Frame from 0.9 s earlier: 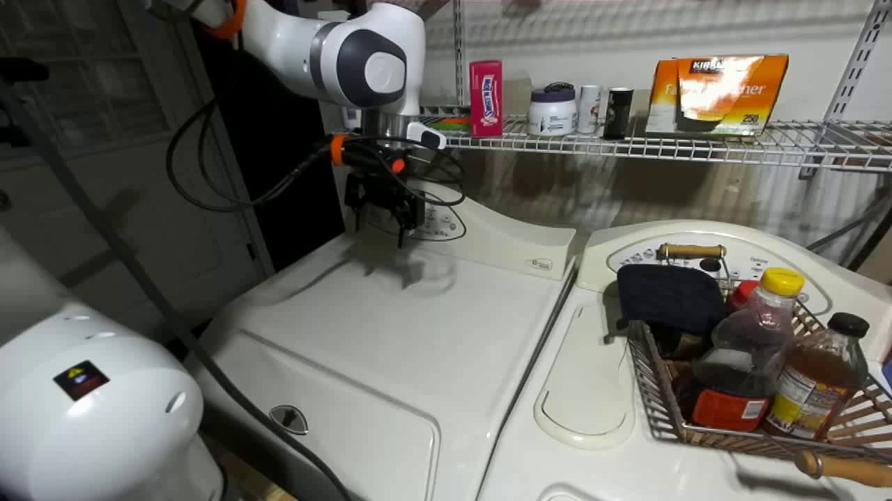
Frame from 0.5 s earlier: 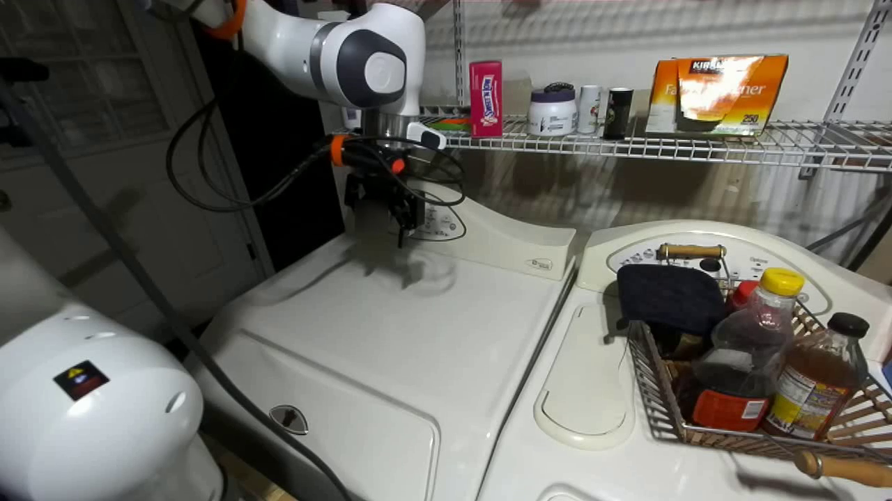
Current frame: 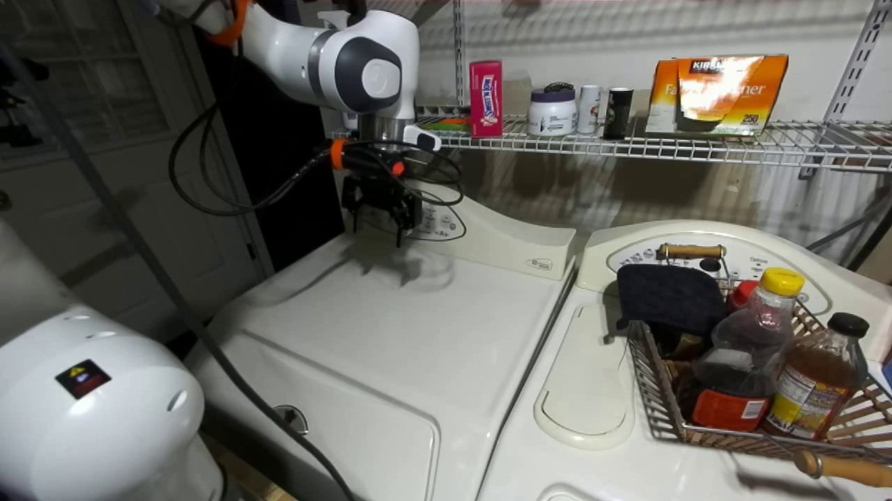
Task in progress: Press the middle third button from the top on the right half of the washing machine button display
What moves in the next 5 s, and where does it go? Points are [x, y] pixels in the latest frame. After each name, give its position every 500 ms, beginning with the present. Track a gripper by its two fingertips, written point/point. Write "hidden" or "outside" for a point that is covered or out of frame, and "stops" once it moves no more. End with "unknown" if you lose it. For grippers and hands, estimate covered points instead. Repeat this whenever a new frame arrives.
gripper: [402, 246]/[363, 233] [392, 238]/[358, 223] [402, 228]/[383, 219] [403, 223]/[399, 221] [401, 222]/[401, 221] [404, 227]/[404, 226] [415, 229]/[415, 229] [421, 229]/[421, 228] stops

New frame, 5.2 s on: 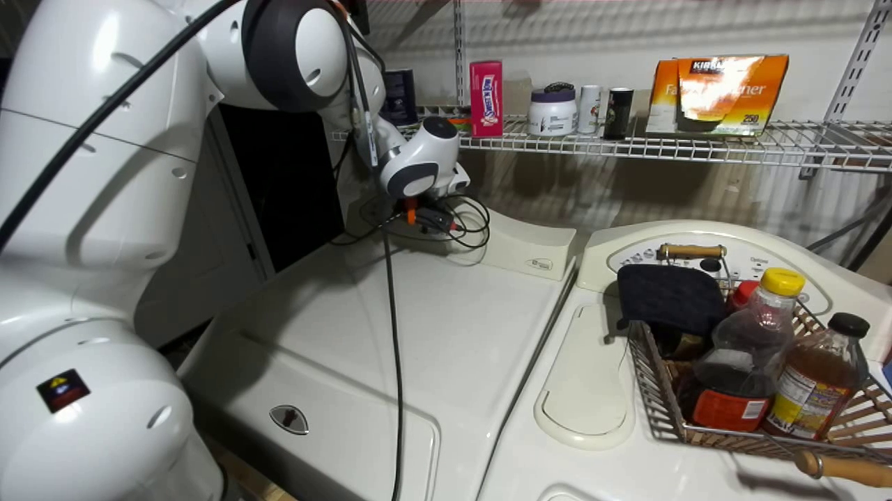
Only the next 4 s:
gripper: [426, 231]/[425, 231] [427, 230]/[426, 230] [428, 230]/[428, 230] [428, 229]/[428, 229] [427, 229]/[427, 229] [425, 229]/[425, 229] [408, 239]/[399, 233] [411, 210]/[386, 205] [411, 180]/[384, 184]

